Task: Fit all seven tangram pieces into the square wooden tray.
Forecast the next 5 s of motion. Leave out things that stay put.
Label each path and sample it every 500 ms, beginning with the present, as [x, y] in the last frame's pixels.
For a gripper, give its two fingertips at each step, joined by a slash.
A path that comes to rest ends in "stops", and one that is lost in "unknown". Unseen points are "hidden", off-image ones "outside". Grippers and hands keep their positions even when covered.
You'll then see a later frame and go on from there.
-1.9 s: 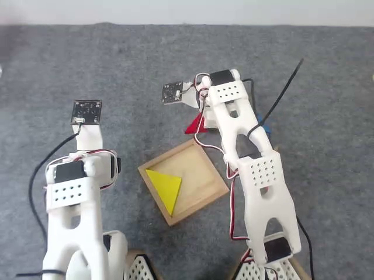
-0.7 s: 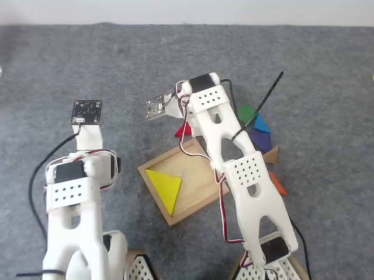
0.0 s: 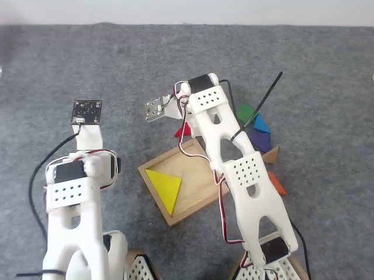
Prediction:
right gripper: [200, 136]/[195, 112] [200, 136]/[195, 113] [200, 133]/[196, 111] [199, 126]/[198, 106] [199, 126]/[197, 105] [199, 126]/[196, 104] [199, 127]/[193, 105] [200, 127]/[193, 105] [202, 127]/[197, 104] stops

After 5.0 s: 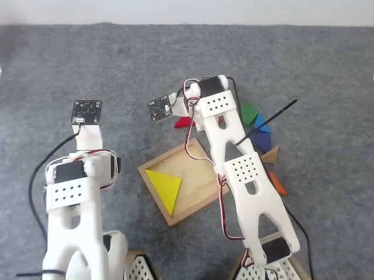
right gripper: [202, 127]/[197, 104] [202, 127]/[197, 105] [202, 127]/[196, 105] [200, 127]/[195, 106] [199, 128]/[193, 107] [199, 128]/[193, 107] [199, 129]/[193, 108] [199, 133]/[195, 111] [202, 133]/[199, 110] [203, 136]/[199, 113] [203, 138]/[198, 114]

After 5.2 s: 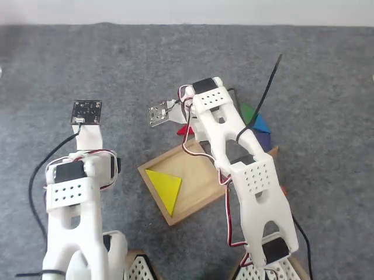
red triangle piece: [200, 124] [202, 128] [203, 129] [203, 129] [203, 129] [203, 129] [203, 129] [203, 129] [207, 129] [212, 129] [212, 129]
right gripper: [202, 139]/[197, 115] [202, 138]/[198, 116] [202, 136]/[199, 113] [203, 135]/[200, 113] [204, 138]/[201, 115] [204, 138]/[202, 115] [203, 139]/[200, 116] [203, 139]/[199, 117] [204, 137]/[202, 116] [206, 134]/[207, 114] [207, 138]/[210, 116]

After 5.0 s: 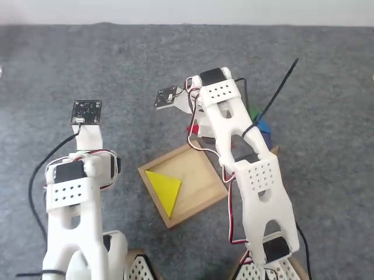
right gripper: [207, 138]/[210, 116] [209, 137]/[214, 116] [211, 135]/[218, 115] [210, 134]/[221, 115] [212, 134]/[225, 116] [212, 134]/[225, 117] [211, 135]/[225, 118] [210, 136]/[224, 119] [210, 138]/[224, 121] stops

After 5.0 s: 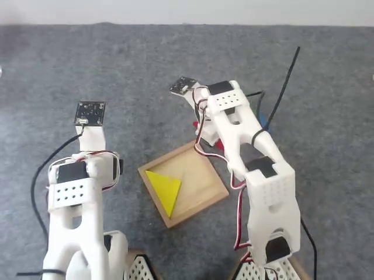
red triangle piece: [216, 134] [215, 136] [214, 137] [214, 138] [215, 139] [207, 146] [199, 152] [190, 160] [181, 166] stops
left gripper: [98, 160]/[103, 160] [98, 160]/[103, 160] [98, 160]/[103, 160] [98, 160]/[103, 160] [98, 160]/[103, 160] [98, 160]/[103, 160] [98, 160]/[103, 160] [98, 160]/[103, 160] [97, 160]/[103, 160] [96, 160]/[102, 160] [87, 152]/[92, 152]
right gripper: [210, 139]/[224, 123] [208, 140]/[223, 124] [207, 142]/[221, 126] [208, 143]/[222, 128] [209, 143]/[223, 127] [199, 147]/[216, 136] [190, 151]/[208, 144] [180, 157]/[199, 151] [171, 161]/[190, 154] [170, 150]/[189, 143] [167, 118]/[192, 110]

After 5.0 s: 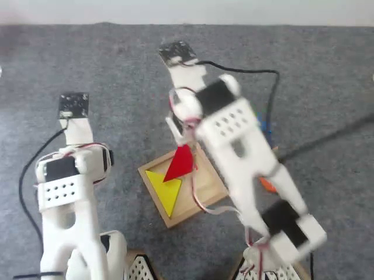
left gripper: [87, 152]/[92, 152] [122, 161]/[127, 163] [158, 170]/[162, 174] [155, 169]/[160, 172] [151, 159]/[156, 163] [171, 152]/[176, 155] [172, 159]/[177, 162] [167, 157]/[172, 160] [169, 157]/[174, 160] [172, 159]/[176, 162] [163, 157]/[168, 159]
right gripper: [167, 118]/[192, 110] [214, 144]/[229, 139] [261, 169]/[267, 168] stops

